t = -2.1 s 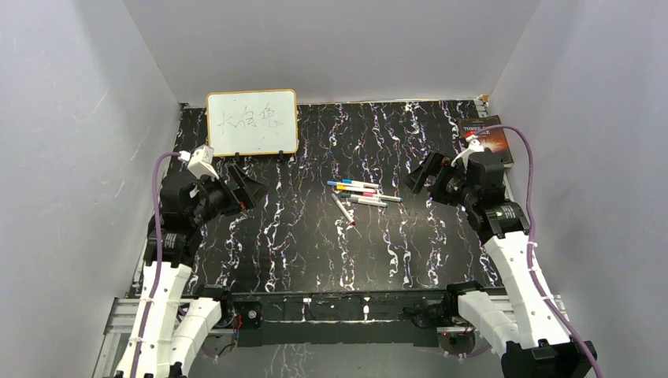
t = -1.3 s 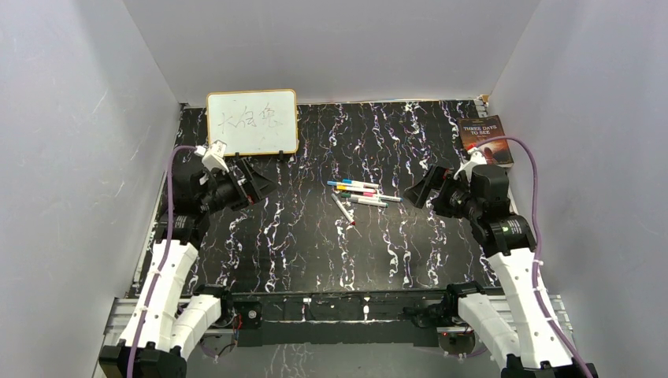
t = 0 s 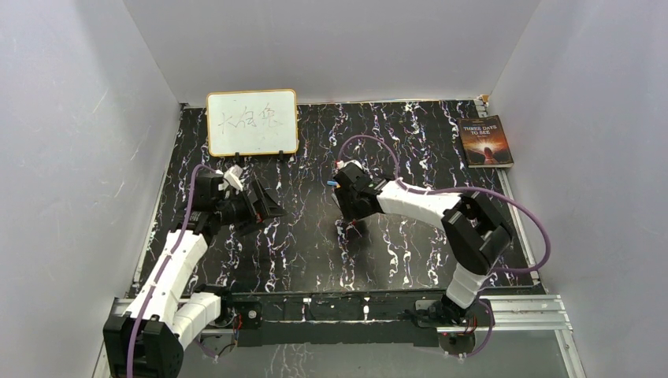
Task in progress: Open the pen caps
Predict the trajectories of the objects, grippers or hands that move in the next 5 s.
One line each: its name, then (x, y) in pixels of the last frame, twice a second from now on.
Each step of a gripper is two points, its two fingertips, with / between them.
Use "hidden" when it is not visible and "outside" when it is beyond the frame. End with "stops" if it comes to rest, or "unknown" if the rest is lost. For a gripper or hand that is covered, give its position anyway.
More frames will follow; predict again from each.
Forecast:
white pen with red end: (343, 209) (343, 209) (347, 217) (348, 224) (350, 232) (355, 236) (352, 233) (333, 221) (317, 212) (310, 211) (309, 213)
translucent pen cap: (335, 197) hidden hidden (342, 212) (344, 220) (349, 223) (346, 220) (326, 206) (309, 196) (302, 196) (302, 199)
robot's left gripper: (265, 225)/(286, 212) (260, 226)/(281, 211) (264, 227)/(285, 212) (270, 241)/(286, 224) (270, 245)/(286, 229) (281, 236)/(295, 219) (297, 221)/(315, 208) (296, 217)/(312, 205) (302, 198)/(311, 185) (304, 193)/(312, 179) (307, 192)/(311, 186)
robot's right gripper: (349, 218)/(363, 213) (341, 215)/(350, 212) (351, 225)/(354, 224) (346, 231)/(349, 230) (351, 238)/(354, 237) (357, 238)/(360, 237) (357, 236)/(361, 236) (343, 211)/(346, 210) (320, 217)/(322, 216) (309, 215)/(312, 214) (308, 215)/(311, 214)

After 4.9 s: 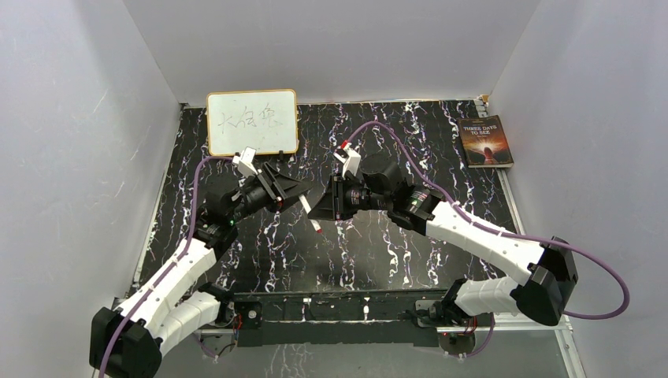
white pen with red end: (309, 212) (312, 218) (312, 221) (314, 223) (314, 223) (316, 224) (321, 227) (336, 243) (351, 253) (380, 226) (408, 204)
translucent pen cap: (302, 197) (304, 204) (304, 207) (306, 208) (307, 209) (309, 209) (313, 211) hidden hidden hidden hidden
robot's left gripper: (307, 192)/(311, 185) (308, 193)/(309, 192) (310, 195)/(311, 193) (315, 198)/(316, 197) (315, 200)/(318, 196) (316, 198)/(318, 197) (323, 199)/(325, 198) (320, 164)/(321, 162) (284, 151)/(286, 149) (277, 187)/(279, 185) (276, 194)/(278, 192)
robot's right gripper: (308, 215)/(311, 214) (311, 221)/(313, 220) (309, 221)/(314, 220) (306, 225)/(309, 225) (305, 225)/(308, 225) (305, 225)/(308, 225) (313, 227)/(316, 227) (328, 246)/(330, 246) (344, 252)/(346, 252) (362, 226)/(366, 226) (418, 196)/(422, 197)

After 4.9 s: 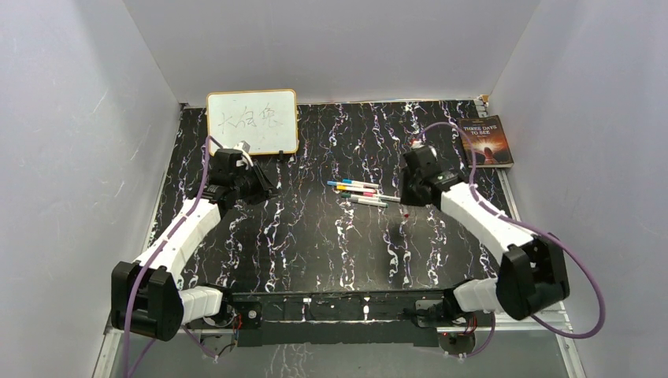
white pen with red end: (405, 204) (421, 204) (430, 204) (430, 204) (430, 204) (430, 204) (430, 204) hidden hidden (430, 204) (430, 204)
robot's left gripper: (276, 193)/(278, 192) (276, 196)/(278, 194) (276, 196)/(278, 195) (273, 199)/(276, 198) (269, 199)/(272, 198) (267, 200)/(271, 199) (265, 200)/(276, 195) (254, 185)/(280, 176) (253, 191)/(280, 181) (251, 199)/(278, 189) (250, 203)/(277, 192)
robot's right gripper: (402, 201)/(406, 202) (429, 202)/(432, 203) (428, 201)/(435, 202) (427, 201)/(435, 202) (409, 185)/(427, 189) (390, 194)/(409, 197) (385, 206)/(404, 208) (376, 207)/(402, 209) (367, 210)/(397, 211) (349, 209)/(378, 209) (338, 203)/(366, 199)

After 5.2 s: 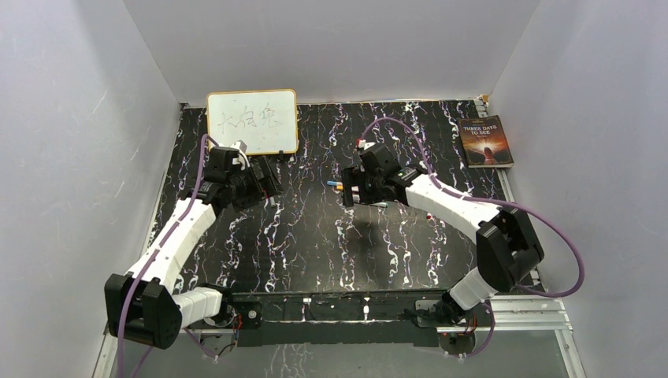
white pen with teal end: (368, 203) (368, 203) (368, 203) (368, 204) (367, 209) (363, 216) (359, 217) hidden (358, 216) stops
robot's left gripper: (258, 201)/(284, 190) (261, 200)/(286, 189) (261, 203)/(286, 192) (261, 204)/(286, 193) (260, 205)/(285, 194) (259, 206)/(284, 195) (260, 211)/(285, 199) (262, 214)/(286, 203) (261, 215)/(286, 205) (269, 221)/(292, 210) (268, 219)/(291, 207)
robot's right gripper: (344, 202)/(371, 198) (356, 201)/(374, 199) (361, 202)/(377, 200) (362, 205)/(378, 203) (362, 211)/(377, 209) (355, 224)/(369, 222) (351, 233)/(363, 230) (352, 228)/(366, 225) (357, 226)/(365, 224) (364, 234)/(369, 232) (358, 229)/(371, 226)

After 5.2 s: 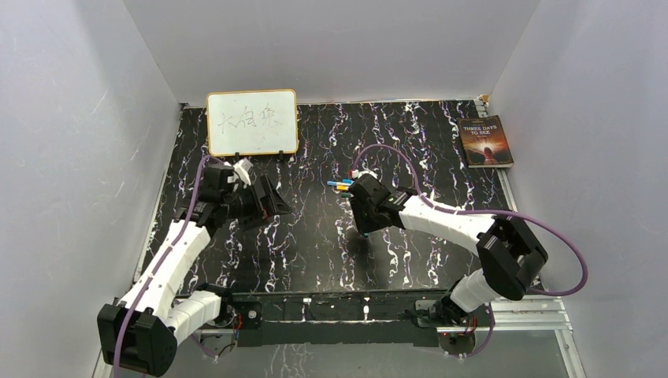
white pen with teal end: (362, 218) (362, 219) (362, 219) (362, 219) (364, 219) (365, 219) (361, 223) (352, 233) (336, 239) (317, 239) (302, 240)
robot's left gripper: (268, 221)/(291, 210) (269, 226)/(289, 212) (267, 226)/(287, 212) (269, 234)/(288, 220) (270, 232)/(289, 218) (272, 234)/(291, 219) (272, 232)/(291, 218) (277, 232)/(294, 218) (286, 226)/(299, 210) (295, 221)/(305, 206) (302, 223)/(309, 212)
robot's right gripper: (360, 229)/(369, 226) (350, 227)/(379, 220) (346, 217)/(369, 212) (359, 215)/(375, 212) (364, 225)/(378, 222) (361, 223)/(372, 221) (360, 222)/(363, 222) (351, 238)/(354, 238) (328, 240)/(331, 240) (307, 246)/(309, 246) (300, 241)/(302, 241)

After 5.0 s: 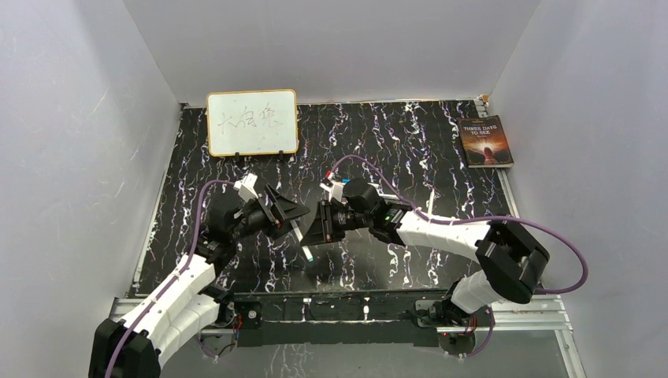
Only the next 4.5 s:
robot's left gripper: (300, 222)/(309, 209) (304, 222)/(309, 215) (304, 222)/(308, 217) (303, 223)/(307, 218) (304, 222)/(306, 220) (304, 222)/(305, 221) stops

